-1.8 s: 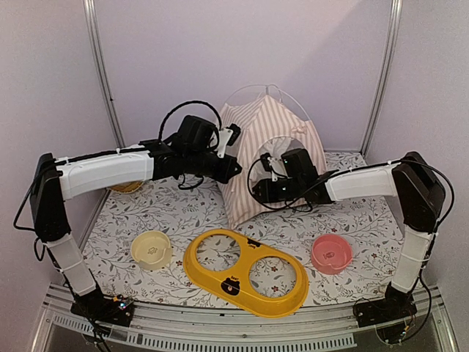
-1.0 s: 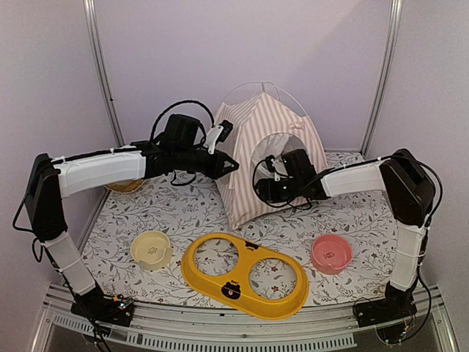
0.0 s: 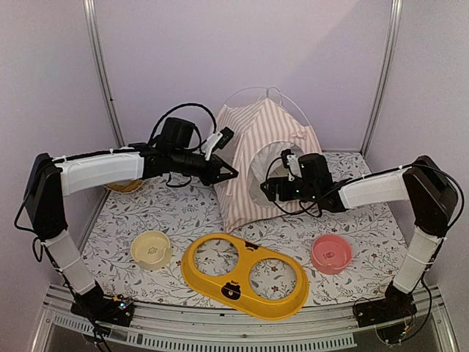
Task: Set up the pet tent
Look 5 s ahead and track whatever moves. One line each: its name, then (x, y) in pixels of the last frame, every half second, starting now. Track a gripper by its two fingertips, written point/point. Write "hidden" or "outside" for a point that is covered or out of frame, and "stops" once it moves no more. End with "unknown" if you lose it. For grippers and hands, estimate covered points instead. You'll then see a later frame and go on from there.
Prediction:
pink striped pet tent: (269, 163) (271, 161) (278, 154) (280, 153) (278, 151) (277, 152) (277, 153) (277, 154) (278, 158) (279, 159) (304, 161)
robot's left gripper: (236, 173)/(236, 174) (238, 167)/(238, 167) (224, 157)/(224, 157) (228, 161)/(228, 161) (222, 156)/(222, 156) (224, 151)/(224, 151) (229, 158)/(229, 158) (222, 155)/(222, 155) (224, 154)/(225, 154) (238, 157)/(239, 158) (275, 163)/(276, 163)
robot's right gripper: (261, 186)/(284, 184) (258, 169)/(271, 169) (263, 159)/(263, 159) (262, 160)/(263, 160) (259, 159)/(259, 159) (266, 171)/(266, 171) (274, 185)/(275, 185) (279, 184)/(284, 184) (285, 190)/(300, 190) (320, 186)/(339, 191) (326, 183)/(347, 189)

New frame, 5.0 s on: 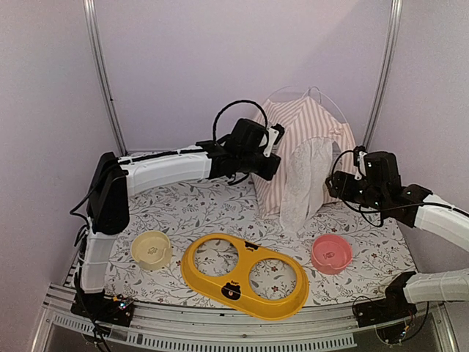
pink striped pet tent: (304, 161) (303, 157) (303, 156) (304, 155) (308, 154) (330, 163) (338, 166) (338, 166) (338, 166) (338, 166) (345, 161)
robot's left gripper: (276, 163)/(276, 164) (271, 156)/(272, 156) (272, 157)/(272, 157) (274, 153)/(275, 153) (286, 155)/(287, 156) (306, 159)/(307, 159) (305, 164)/(313, 169) (273, 150)/(290, 156) (222, 159)/(245, 163) (194, 162)/(218, 165) (192, 165)/(217, 166)
robot's right gripper: (327, 181)/(347, 187) (314, 197)/(331, 201) (318, 182)/(318, 182) (344, 168)/(348, 169) (336, 173)/(357, 179) (343, 153)/(365, 161) (337, 157)/(361, 165) (326, 160)/(350, 168) (281, 179)/(303, 186) (279, 178)/(300, 185) (293, 167)/(312, 177)

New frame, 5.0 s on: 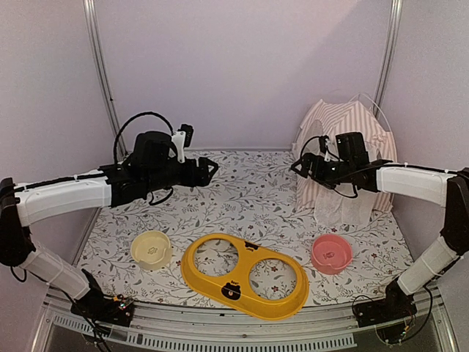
yellow double bowl holder: (245, 275) (245, 275) (245, 275) (245, 275) (245, 275) (244, 274) (243, 273) (244, 259) (237, 247) (237, 241) (237, 241)
robot's left gripper: (192, 165)/(217, 166) (194, 163)/(218, 165) (190, 165)/(214, 166) (176, 186)/(199, 186) (187, 228)/(207, 232) (187, 239)/(207, 244) (188, 241)/(209, 248) (190, 237)/(210, 244) (185, 222)/(206, 226) (187, 207)/(209, 210) (191, 194)/(212, 196)
robot's right gripper: (293, 167)/(312, 177) (295, 164)/(315, 175) (303, 180)/(323, 190) (276, 215)/(300, 218) (274, 278)/(302, 272) (281, 298)/(311, 293) (276, 273)/(306, 272) (268, 239)/(296, 237) (254, 213)/(281, 212) (256, 195)/(283, 196) (280, 201)/(308, 202)

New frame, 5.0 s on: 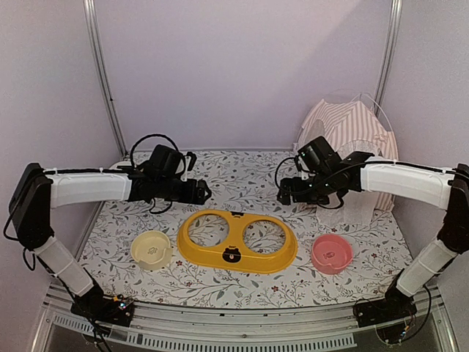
yellow double bowl holder: (237, 241) (237, 241) (237, 241) (236, 237) (234, 233) stops
pink pet bowl: (331, 254) (331, 254) (331, 254) (331, 254) (331, 254) (331, 254) (331, 254) (331, 254) (331, 252) (324, 240) (300, 215)
robot's left gripper: (190, 193)/(211, 195) (214, 219)/(234, 224) (243, 228)/(260, 233) (264, 235)/(280, 240) (259, 215)/(275, 217) (261, 208)/(278, 210) (246, 175)/(270, 178) (203, 172)/(229, 175) (187, 171)/(213, 173) (183, 170)/(209, 170) (174, 170)/(200, 168)
robot's right gripper: (278, 198)/(306, 199) (296, 226)/(324, 225) (306, 223)/(334, 224) (313, 223)/(342, 226) (309, 230)/(336, 233) (306, 240)/(334, 242) (308, 243)/(327, 245) (307, 252)/(320, 253) (309, 249)/(314, 249) (313, 240)/(314, 240) (281, 208)/(283, 208)

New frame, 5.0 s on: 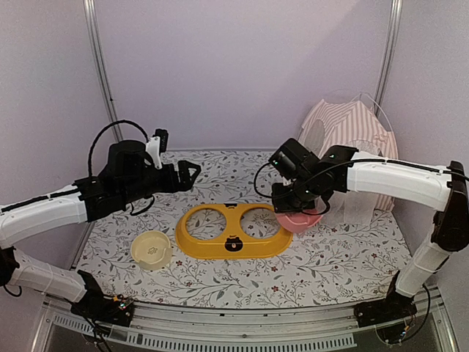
pink pet bowl: (298, 213) (263, 213) (262, 217) (263, 219) stops
cream pet bowl: (151, 250) (151, 250) (151, 250) (151, 250) (151, 250) (151, 250) (151, 250) (149, 245) (146, 235) (144, 228) (145, 227)
robot's left gripper: (173, 170)/(199, 168) (155, 178)/(179, 171) (152, 178)/(175, 170) (153, 178)/(175, 170) (154, 181)/(177, 173) (154, 190)/(177, 183) (148, 219)/(172, 210) (151, 238)/(173, 231) (143, 233)/(163, 227) (149, 210)/(167, 206) (154, 219)/(164, 218)
robot's right gripper: (278, 207)/(280, 207) (244, 209)/(245, 209) (242, 216)/(243, 215) (245, 222)/(247, 222) (242, 223)/(249, 220) (229, 208)/(254, 200) (253, 184)/(281, 184) (262, 165)/(288, 167) (263, 172)/(288, 173) (265, 177)/(291, 177) (270, 177)/(295, 177)

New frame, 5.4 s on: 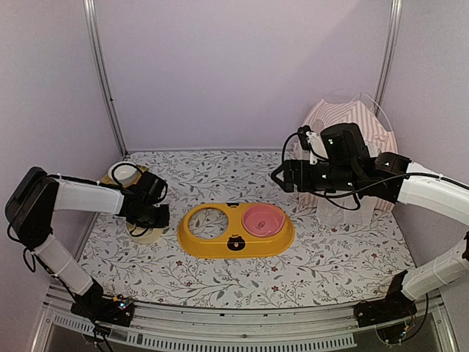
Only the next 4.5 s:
cream pet bowl: (145, 227) (148, 223) (178, 206) (202, 219) (204, 221) stops
robot's left gripper: (161, 221)/(164, 221) (164, 217)/(167, 217) (197, 201)/(199, 201) (223, 219)/(224, 219) (224, 224)/(226, 224) (219, 220)/(231, 224) (215, 214)/(229, 218) (216, 215)/(232, 217) (216, 212)/(237, 215) (219, 213)/(240, 216)
robot's right gripper: (272, 176)/(297, 176) (273, 175)/(298, 175) (275, 172)/(301, 174) (276, 173)/(302, 175) (277, 179)/(303, 180) (277, 184)/(302, 185) (277, 197)/(303, 197) (277, 200)/(303, 200) stops

